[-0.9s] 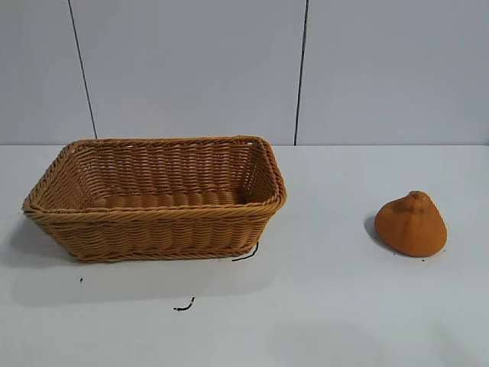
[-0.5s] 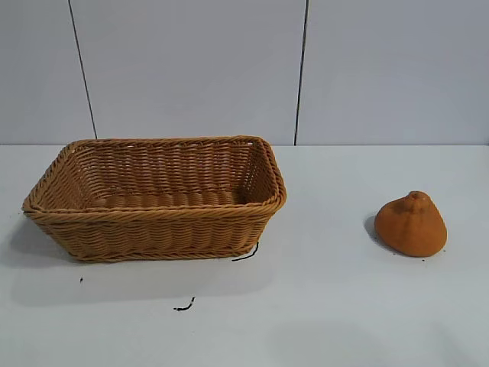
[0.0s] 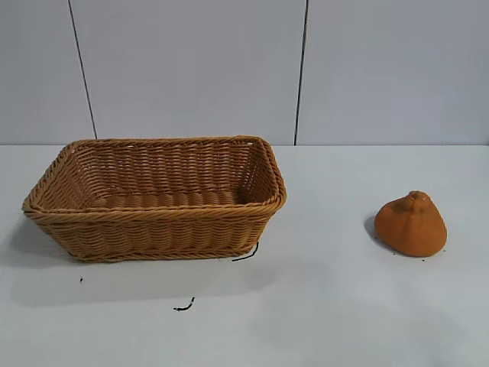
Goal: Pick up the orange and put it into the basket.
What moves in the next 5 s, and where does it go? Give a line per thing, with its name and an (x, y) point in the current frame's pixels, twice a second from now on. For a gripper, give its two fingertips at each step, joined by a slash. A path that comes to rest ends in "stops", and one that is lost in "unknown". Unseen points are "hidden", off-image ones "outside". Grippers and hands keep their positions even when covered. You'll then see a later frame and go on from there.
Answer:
orange: (411, 225) (411, 225) (411, 225) (411, 225) (403, 196) (359, 97) (245, 89) (187, 161) (190, 205) (192, 200) (192, 200)
black robot gripper: outside outside outside (396, 225)/(464, 231) (404, 203)/(433, 193) (359, 103)/(387, 88) (247, 96)/(272, 80) (188, 167)/(211, 153) (173, 165)/(229, 152) (247, 90)/(310, 77) (369, 87)/(434, 83)

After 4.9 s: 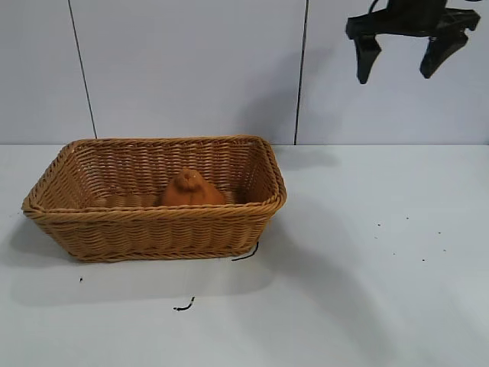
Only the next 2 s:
black robot gripper: (362, 83)/(426, 78) (389, 98)/(456, 97) outside outside outside

